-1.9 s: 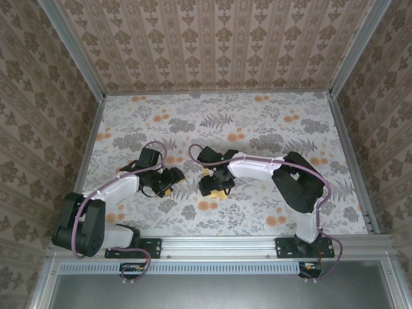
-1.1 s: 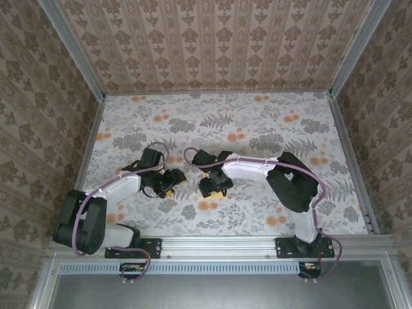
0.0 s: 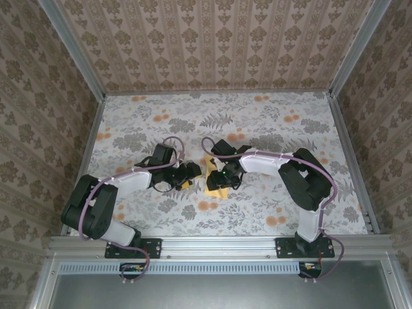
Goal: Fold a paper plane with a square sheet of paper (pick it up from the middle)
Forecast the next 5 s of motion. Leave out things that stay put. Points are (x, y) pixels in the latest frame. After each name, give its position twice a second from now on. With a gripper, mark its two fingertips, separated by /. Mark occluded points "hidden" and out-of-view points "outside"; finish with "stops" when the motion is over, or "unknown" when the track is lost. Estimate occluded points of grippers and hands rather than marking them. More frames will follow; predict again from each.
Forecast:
robot's left gripper: (192, 183)/(201, 175) (194, 181)/(204, 173) (200, 186)/(205, 182) (199, 191)/(206, 187) (201, 191)/(208, 188) (205, 185)/(209, 182) (204, 182)/(209, 179) (204, 181)/(208, 178) (206, 179)/(209, 177) stops

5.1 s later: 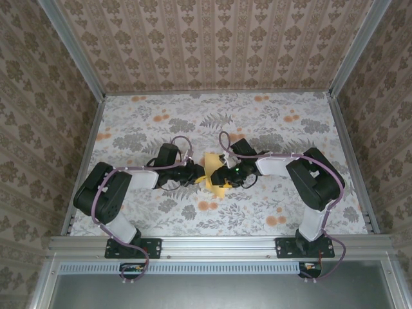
robot's right gripper: (211, 184)/(220, 186) (211, 183)/(220, 185) (211, 181)/(220, 185) (210, 181)/(221, 185) (212, 182)/(221, 185) (212, 183)/(221, 185) (213, 183)/(221, 185) (214, 183)/(221, 185) (213, 183)/(221, 185) (211, 182)/(221, 185) (215, 175)/(222, 177)

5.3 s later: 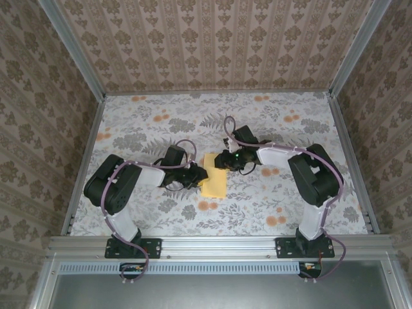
robot's left gripper: (207, 180)/(209, 178) (208, 184)/(211, 181) (210, 183)/(213, 180) (216, 175)/(221, 170) (216, 176)/(221, 171) (216, 177)/(220, 173) (215, 176)/(219, 172) (214, 177)/(218, 173) (213, 176)/(217, 172) (210, 178)/(213, 175) (202, 181)/(203, 181)
robot's right gripper: (215, 166)/(220, 168) (217, 167)/(222, 169) (217, 167)/(222, 169) (217, 167)/(222, 169) (220, 160)/(228, 164) (226, 175)/(234, 179) (223, 180)/(229, 182) (225, 179)/(226, 179) (224, 177)/(224, 177) (222, 176)/(223, 176) (214, 173)/(215, 173)

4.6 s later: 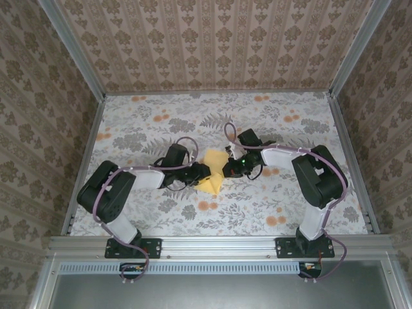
robot's left gripper: (208, 177)/(211, 174) (202, 183)/(203, 182) (201, 185)/(201, 185) (206, 178)/(206, 178) (212, 170)/(212, 170) (214, 170)/(215, 170) (214, 173)/(215, 173) stops
robot's right gripper: (222, 176)/(223, 176) (213, 173)/(213, 173) (215, 174)/(216, 174) (219, 174)/(219, 174) stops

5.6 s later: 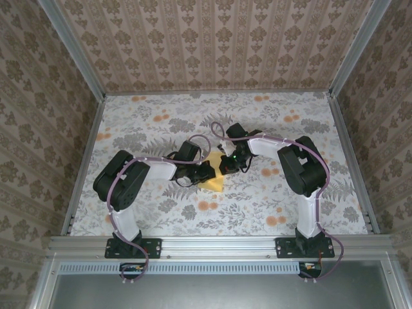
robot's left gripper: (215, 177)/(215, 177) (215, 177)/(215, 177) (215, 177)/(215, 177) (213, 177)/(213, 177) (198, 172)/(198, 172) (204, 170)/(204, 170) (203, 173)/(203, 173) (198, 165)/(198, 165) (210, 174)/(210, 174) stops
robot's right gripper: (222, 174)/(222, 174) (224, 169)/(228, 169) (220, 172)/(221, 172) (221, 176)/(221, 176) (221, 176)/(222, 176) (222, 176)/(222, 176) (222, 176)/(222, 176) (222, 176)/(222, 176) (222, 176)/(222, 176) (223, 172)/(224, 172) (215, 182)/(215, 182)

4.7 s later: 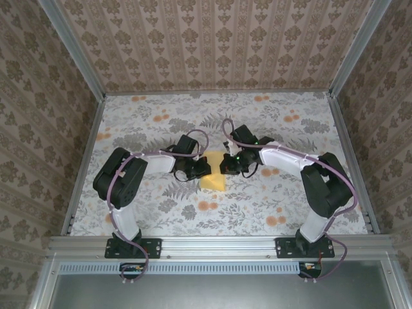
robot's right gripper: (221, 173)/(221, 173) (215, 184)/(216, 184) (215, 181)/(215, 181) (218, 184)/(218, 184) (220, 186)/(220, 186) (226, 192)/(227, 192) (221, 184)/(221, 184) (213, 181)/(214, 181) (215, 182)/(215, 182) (229, 193)/(229, 193) (223, 184)/(223, 184)

